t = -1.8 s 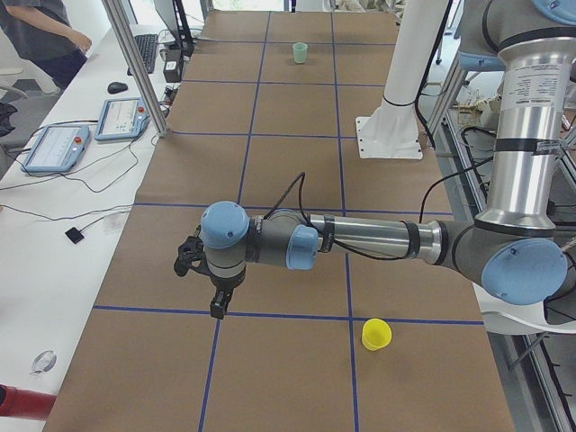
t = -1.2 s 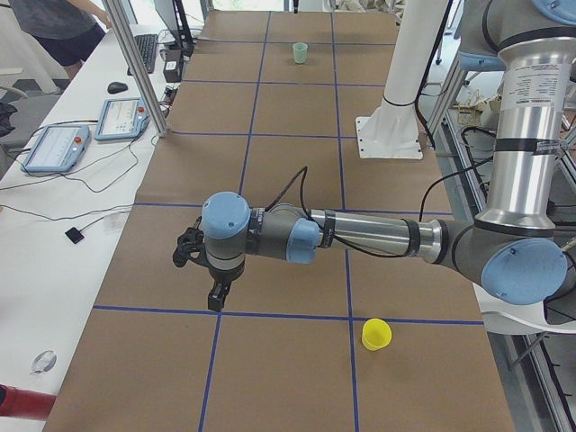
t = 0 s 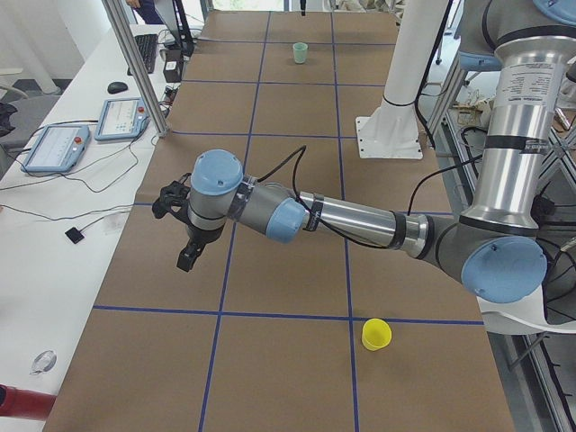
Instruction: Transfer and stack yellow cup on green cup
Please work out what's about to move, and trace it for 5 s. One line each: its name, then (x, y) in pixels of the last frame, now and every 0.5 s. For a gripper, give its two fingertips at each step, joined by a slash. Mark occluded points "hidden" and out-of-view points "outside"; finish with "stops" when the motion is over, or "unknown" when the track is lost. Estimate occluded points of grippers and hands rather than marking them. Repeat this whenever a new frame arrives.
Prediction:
robot's left gripper: (188, 265)/(208, 237) (186, 269)/(202, 241) (205, 317)/(198, 285) (225, 345)/(198, 319) (250, 346)/(214, 334) (302, 345)/(263, 351) (339, 336)/(307, 356) (362, 311)/(341, 338) (357, 301)/(340, 329) (349, 297)/(333, 324) (349, 302)/(336, 330)

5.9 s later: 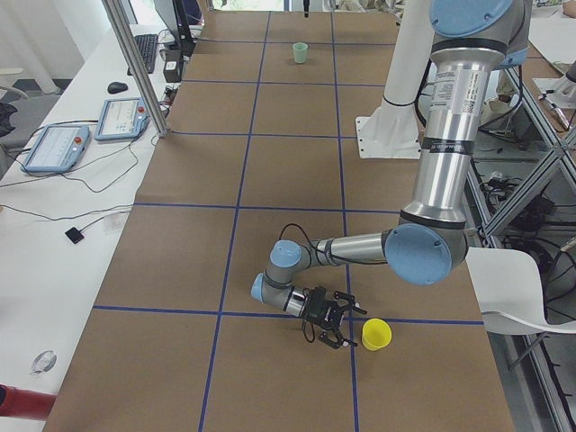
yellow cup: (376, 335) (377, 334) (378, 333) (381, 333) (385, 335) (386, 339) (383, 350) (380, 360) (360, 392) (310, 421) (252, 426)
robot's left gripper: (367, 315)/(359, 344) (376, 317)/(370, 347) (383, 317)/(379, 347) (388, 318)/(384, 348) (395, 324)/(392, 353) (397, 328)/(395, 351) (397, 328)/(393, 351) (397, 344)/(390, 368) (384, 387)/(368, 412) outside outside

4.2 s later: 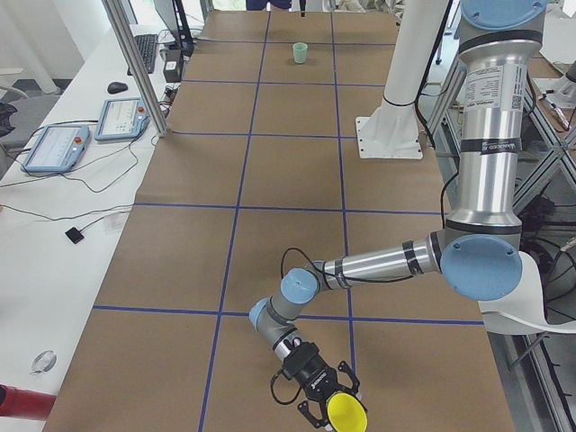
yellow cup: (347, 413) (279, 429) (230, 422) (194, 403) (187, 359) (179, 315) (184, 261) (200, 200) (220, 153) (247, 130) (271, 111)
robot's left gripper: (365, 416)/outside outside outside (197, 430)/(176, 414) (182, 401)/(169, 379) (170, 348)/(168, 325) (177, 276)/(184, 255) (188, 202)/(201, 185) (207, 157)/(225, 147) (237, 137)/(255, 130) (268, 117)/(285, 112)
robot's right gripper: (303, 22)/(303, 15) (301, 22)/(301, 16) (301, 22)/(301, 16) (301, 22)/(300, 16) (300, 22)/(299, 16) (297, 21)/(296, 15) (292, 20)/(289, 13) (281, 17)/(278, 11) (273, 15)/(271, 12) (262, 17)/(261, 16) (256, 26)/(256, 28)

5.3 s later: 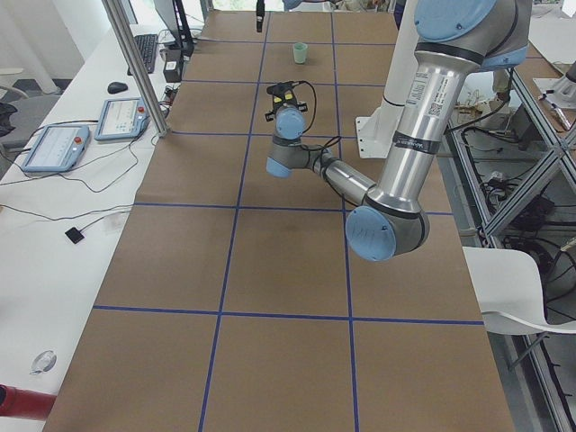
yellow cup: (284, 101) (290, 93) (294, 89) (298, 87) (301, 86) stops
robot's left gripper: (276, 111)/(293, 107) (283, 96)/(300, 93) (287, 85)/(305, 85) (293, 84)/(311, 84) stops
robot's right gripper: (259, 33)/(259, 37) (269, 40)/(270, 45) (277, 42)/(280, 48) (285, 54)/(288, 59) (287, 66)/(290, 69) (295, 72)/(297, 75) (304, 75)/(305, 76) (304, 78)/(306, 78) (304, 82)/(305, 82) stops

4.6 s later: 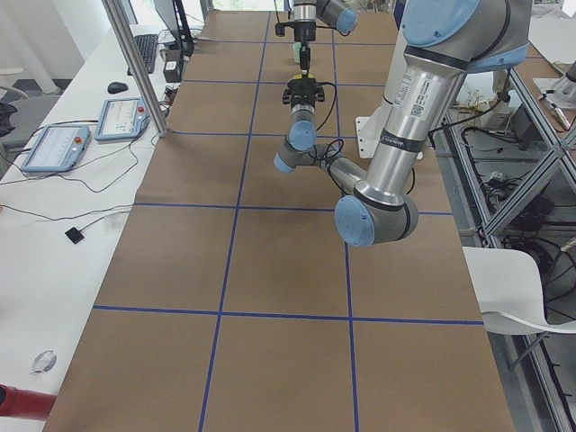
yellow cup: (303, 86) (303, 86) (304, 86) (304, 86) (304, 86) (303, 85) (302, 83) (290, 74) (280, 64) (274, 56) (268, 48)
robot's left gripper: (295, 85)/(313, 85) (296, 86)/(313, 85) (296, 86)/(313, 85) (296, 85)/(315, 84) (294, 87)/(318, 85) (294, 87)/(318, 86) (294, 88)/(318, 87) (294, 89)/(318, 87) (278, 96)/(302, 92) (234, 126)/(256, 117) (201, 164)/(223, 153)
robot's right gripper: (305, 85)/(305, 84) (304, 86)/(305, 86) (304, 86)/(304, 86) (304, 86)/(304, 85) (304, 85)/(304, 85) (304, 85)/(304, 85) (300, 83)/(300, 83) (291, 73)/(291, 73) (278, 63)/(278, 63) (269, 53)/(270, 53) (267, 45)/(267, 45)

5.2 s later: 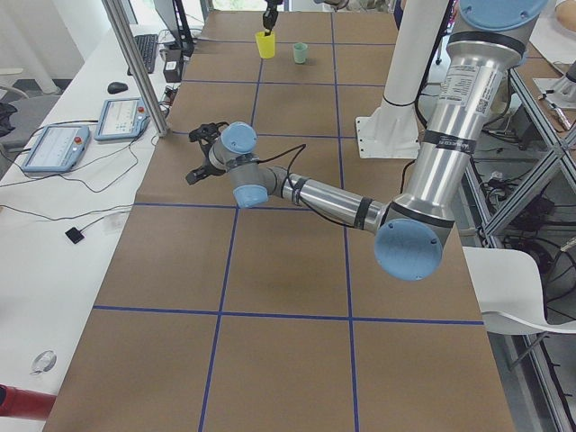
yellow cup: (265, 45) (273, 44) (279, 41) (285, 37) (291, 34) (294, 34) (296, 35) stops
robot's left gripper: (193, 183)/(216, 172) (175, 234)/(203, 222) (182, 281)/(208, 260) (187, 290)/(212, 267) (197, 296)/(221, 272) (210, 308)/(232, 282) (215, 307)/(236, 280) stops
robot's right gripper: (267, 43)/(267, 43) (273, 43)/(273, 43) (276, 38)/(276, 38) (283, 29)/(283, 29) (289, 33)/(289, 33) (293, 36)/(293, 35) stops

